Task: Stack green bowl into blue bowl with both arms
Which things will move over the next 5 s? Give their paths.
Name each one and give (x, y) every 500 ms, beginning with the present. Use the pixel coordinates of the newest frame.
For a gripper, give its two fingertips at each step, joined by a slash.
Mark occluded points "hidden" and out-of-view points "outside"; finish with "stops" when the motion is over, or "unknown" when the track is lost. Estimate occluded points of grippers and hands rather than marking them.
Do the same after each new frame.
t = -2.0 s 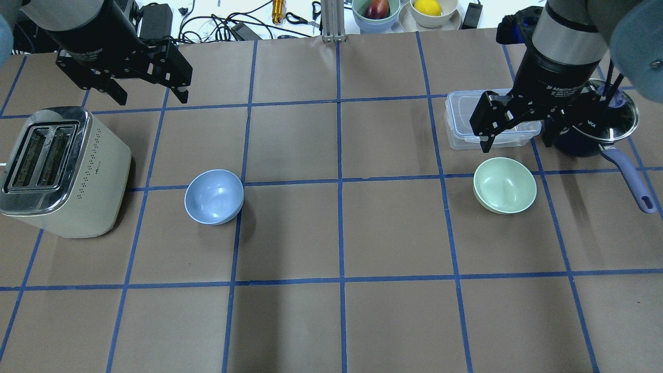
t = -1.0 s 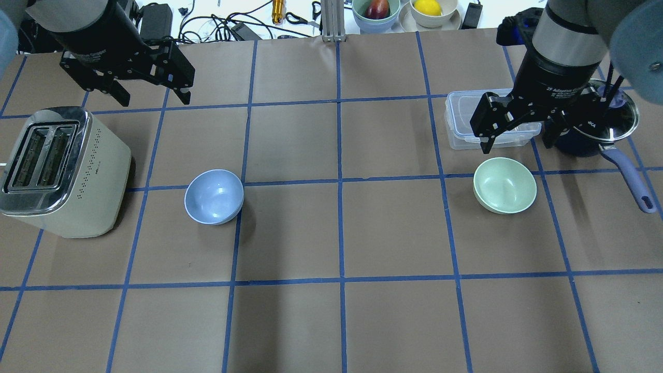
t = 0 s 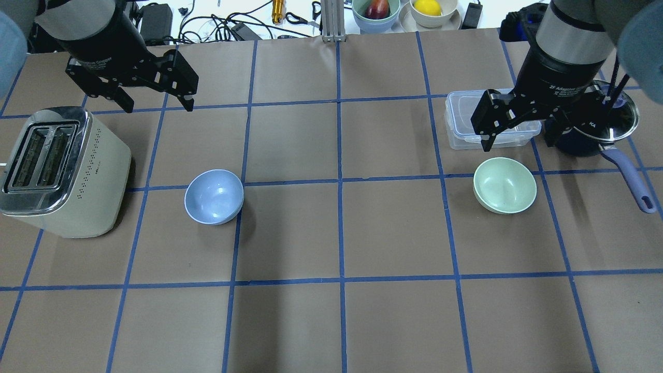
blue bowl: (214, 197) (214, 197) (214, 197) (214, 197) (214, 197) (214, 197) (214, 197) (222, 197) (258, 186) (308, 179) (330, 177)
green bowl: (504, 185) (504, 185) (504, 185) (504, 185) (504, 185) (504, 185) (504, 185) (500, 178) (491, 165) (495, 159) (500, 149)
robot's left gripper: (134, 108)/(189, 106) (135, 109)/(190, 108) (135, 110)/(190, 109) (143, 119)/(196, 118) (188, 179)/(230, 178) (216, 205)/(253, 201) (230, 207)/(260, 205) (243, 196)/(245, 196) (286, 177)/(288, 177) (335, 168)/(337, 167) (355, 163)/(357, 162)
robot's right gripper: (485, 146)/(542, 142) (483, 144)/(540, 141) (484, 145)/(542, 142) (486, 142)/(543, 138) (519, 121)/(568, 124) (520, 135)/(562, 139) (502, 154)/(536, 159) (507, 165)/(521, 167) (518, 157)/(520, 157) (522, 151)/(524, 151) (528, 137)/(529, 137)

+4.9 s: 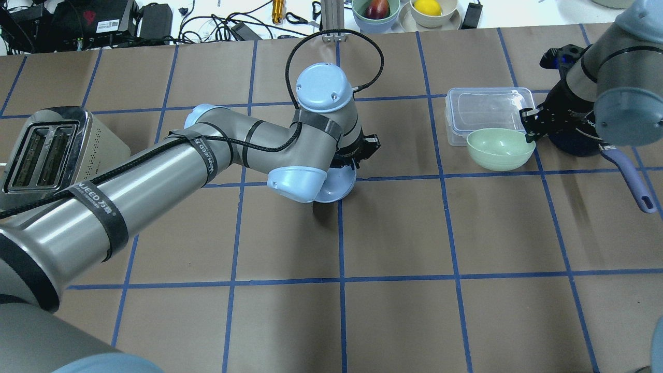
blue bowl: (328, 177) (339, 173) (344, 171) stops
green bowl: (500, 149) (495, 143) (480, 124) (424, 110) (370, 121) (352, 139) (348, 152) (346, 160) (345, 167) stops
robot's left gripper: (353, 164)/(355, 164) (355, 157)/(365, 153) (290, 125)/(329, 119) (192, 111)/(240, 110) (159, 108)/(212, 106) (151, 110)/(204, 106) stops
robot's right gripper: (528, 139)/(530, 139) (526, 135)/(527, 135) (511, 117)/(513, 117) (455, 97)/(457, 97) (391, 103)/(393, 103) (377, 122)/(378, 122) (374, 138)/(375, 138) (367, 141)/(375, 138) (365, 132)/(401, 121) (432, 122)/(476, 115) (488, 137)/(542, 131)

